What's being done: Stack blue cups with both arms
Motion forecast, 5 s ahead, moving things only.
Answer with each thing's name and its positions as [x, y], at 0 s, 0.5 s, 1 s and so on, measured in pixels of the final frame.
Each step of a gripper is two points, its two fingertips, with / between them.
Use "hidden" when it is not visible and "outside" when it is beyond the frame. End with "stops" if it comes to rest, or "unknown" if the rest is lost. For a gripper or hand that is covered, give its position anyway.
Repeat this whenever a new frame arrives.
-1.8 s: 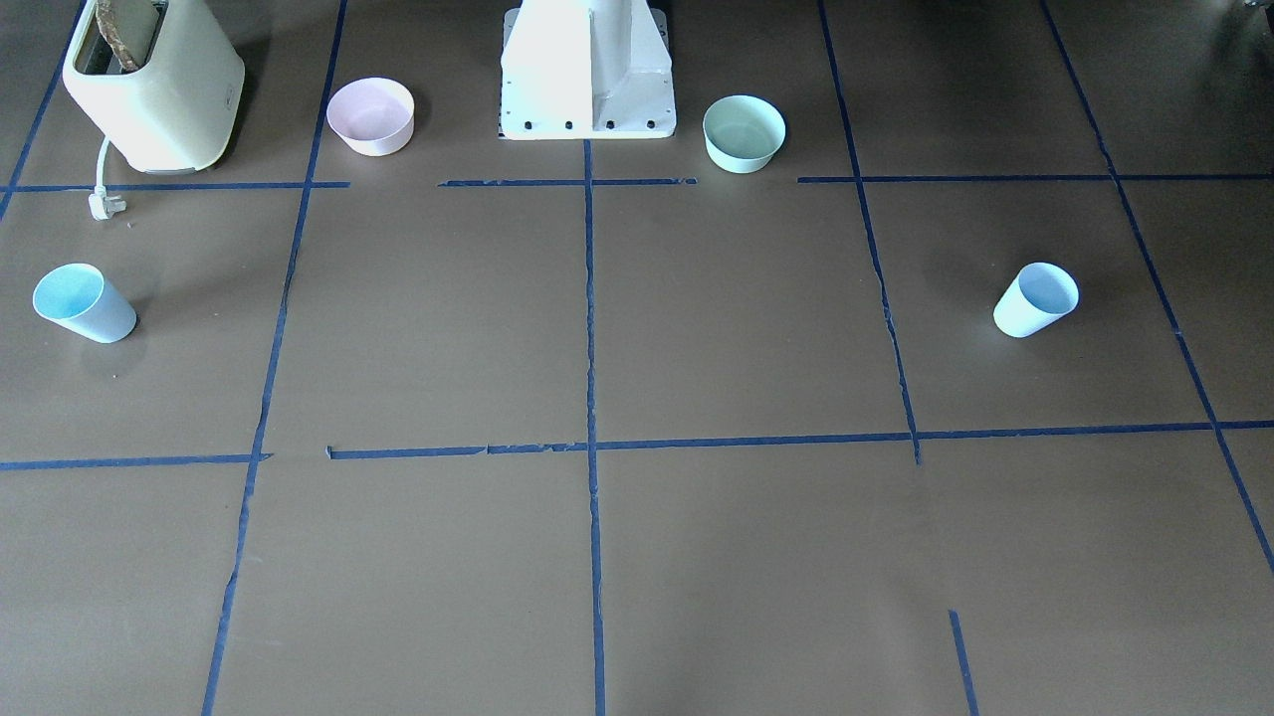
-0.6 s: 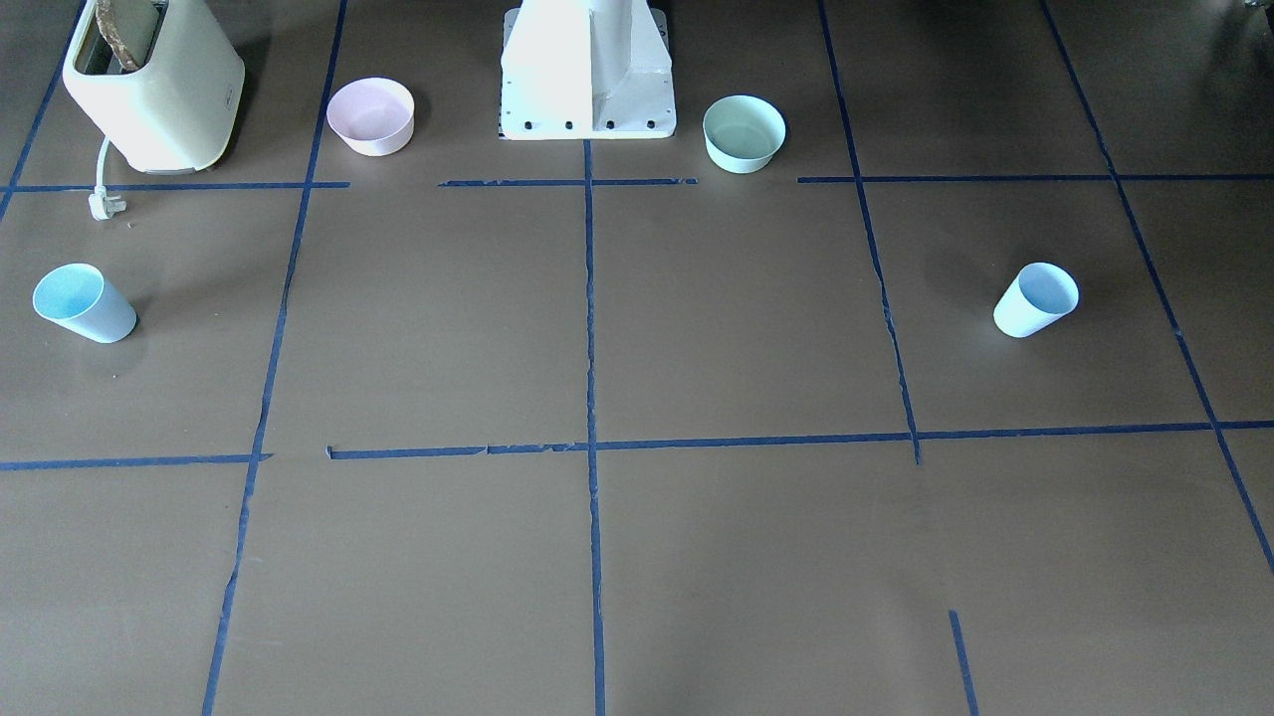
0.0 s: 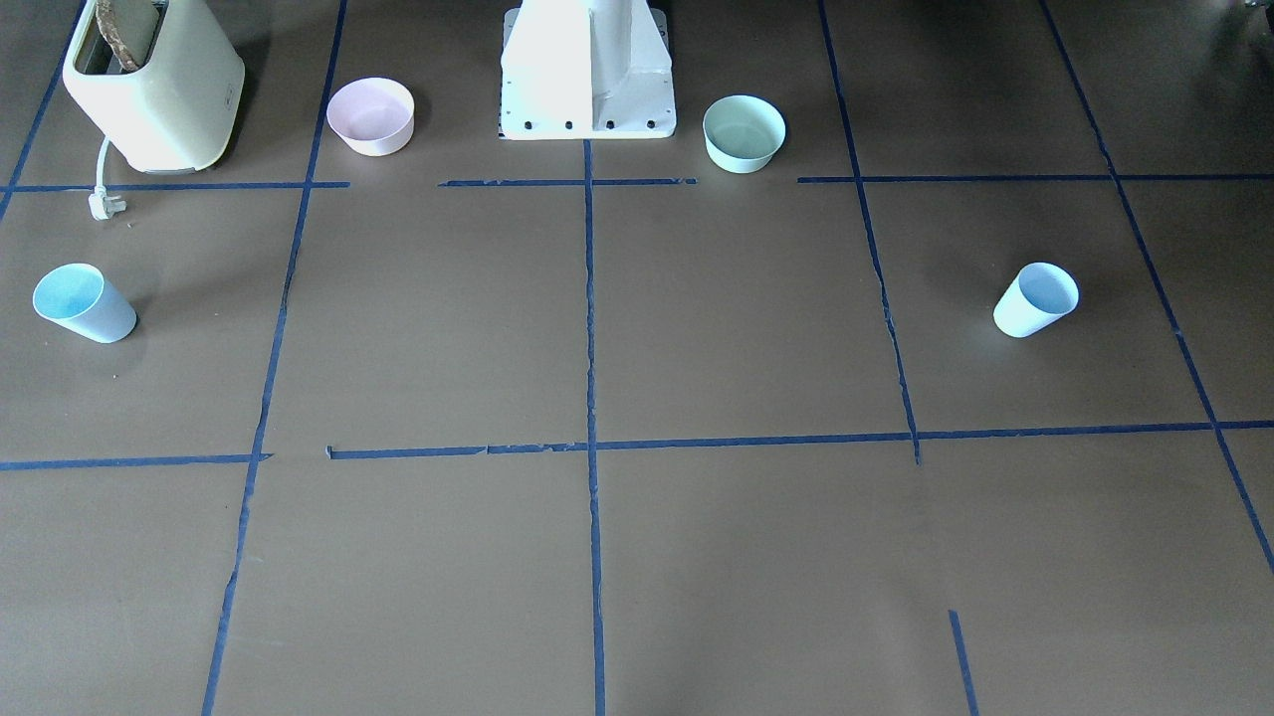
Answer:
pale blue cup: [1035, 298] [1035, 298] [1035, 298] [1035, 298] [1035, 298] [1034, 299] [1029, 300] [942, 308] [804, 320] [666, 333] [600, 332]
robot's left gripper: outside outside/[1213, 229] [1175, 261]/[1113, 254] [1131, 280]/[1071, 285] [1105, 291]/[1045, 295] [1091, 296]/[1036, 300] [1055, 308]/[1046, 309] [1006, 322]/[1004, 322] [843, 338]/[840, 338] [647, 350]/[644, 351] [605, 341]/[601, 341]

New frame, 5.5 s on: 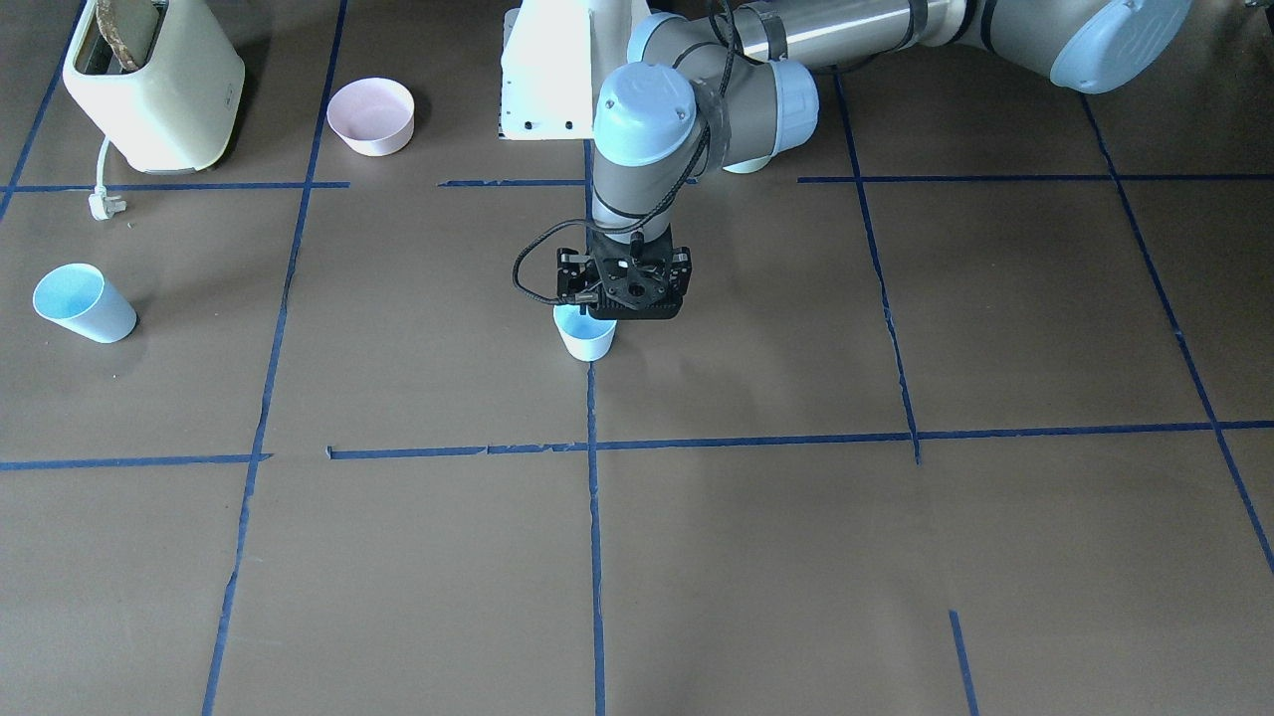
light blue cup: [84, 302] [84, 302] [84, 302] [84, 302] [84, 302] [84, 302] [84, 302] [84, 302] [84, 302] [104, 314] [179, 334]
robot's left gripper: [643, 323]/[579, 324] [802, 253]/[724, 249] [1094, 237]/[1012, 216] outside/[1266, 190] outside stops
robot's right gripper: outside outside outside outside outside outside outside [6, 320]/outside [21, 333]/outside [18, 348]/[15, 348] [163, 369]/[160, 369]

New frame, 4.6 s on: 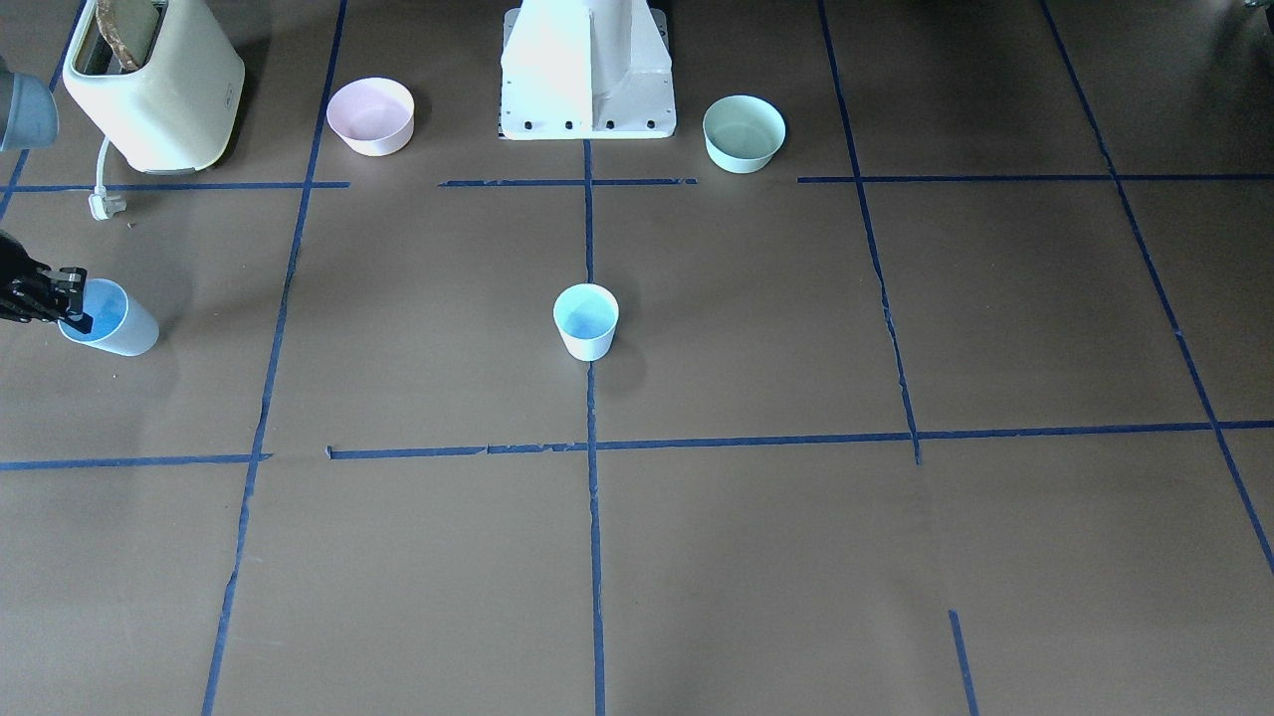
light blue cup: [108, 316] [192, 338] [440, 321] [578, 308] stops
robot's right gripper: [28, 352]/[25, 352] [207, 366]/[204, 366] [487, 334]/[484, 333] [560, 313]/[557, 313] [553, 310]/[550, 309] [549, 306]/[546, 306] [560, 304]/[533, 297] [553, 296]/[479, 283] [311, 341]/[217, 343] outside outside

